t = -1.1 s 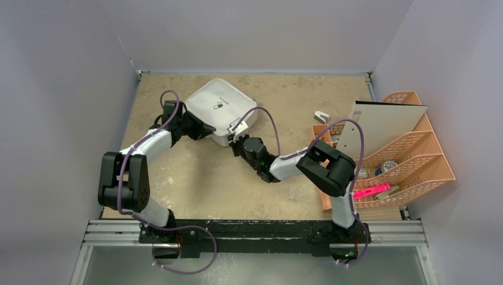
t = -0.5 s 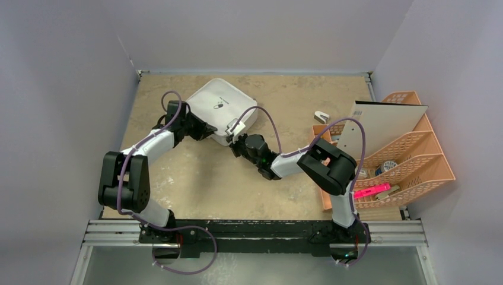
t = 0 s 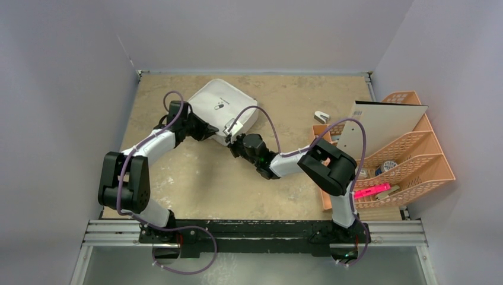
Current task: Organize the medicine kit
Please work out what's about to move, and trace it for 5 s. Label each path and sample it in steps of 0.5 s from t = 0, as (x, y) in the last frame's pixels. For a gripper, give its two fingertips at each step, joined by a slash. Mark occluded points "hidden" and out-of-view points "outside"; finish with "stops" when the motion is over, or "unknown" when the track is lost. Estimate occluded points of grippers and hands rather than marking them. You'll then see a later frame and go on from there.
white zippered medicine case: (222, 111) (221, 113) (219, 116) (216, 117) (215, 117) (220, 119) (213, 120) (210, 118) stops
robot's left gripper: (217, 130)/(217, 129) (213, 133)/(214, 132) (208, 135)/(209, 134) (203, 136)/(204, 136) (201, 136)/(202, 135) (188, 131)/(196, 128) (208, 136)/(211, 135) (206, 135)/(208, 135) (200, 123)/(214, 121) (189, 127)/(207, 128) (186, 145)/(204, 148)
robot's right gripper: (226, 139)/(226, 139) (238, 133)/(238, 133) (251, 122)/(251, 122) (253, 114)/(253, 114) (251, 112)/(251, 112) (253, 123)/(253, 123) (245, 130)/(245, 130) (245, 121)/(247, 119) (258, 116)/(275, 104) (285, 131)/(307, 126) (293, 141)/(315, 136)

